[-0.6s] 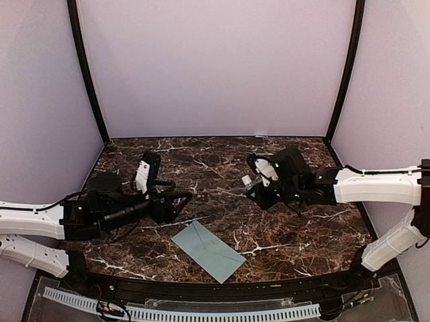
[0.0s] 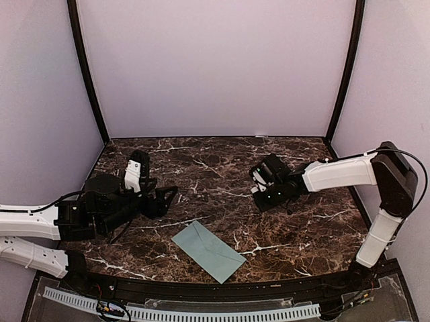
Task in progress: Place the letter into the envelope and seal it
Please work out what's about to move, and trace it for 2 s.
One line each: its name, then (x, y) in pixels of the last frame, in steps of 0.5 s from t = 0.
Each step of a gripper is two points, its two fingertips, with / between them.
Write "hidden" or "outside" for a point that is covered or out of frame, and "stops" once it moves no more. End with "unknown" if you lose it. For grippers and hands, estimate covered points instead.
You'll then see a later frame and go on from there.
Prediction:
robot's left gripper: (158, 181)/(177, 188) (155, 181)/(175, 188) (151, 180)/(171, 187) (118, 171)/(146, 173) (96, 173)/(123, 171)
robot's right gripper: (258, 203)/(263, 201) (257, 204)/(265, 200) (253, 189)/(270, 183) (275, 150)/(302, 146) (286, 170)/(312, 168)

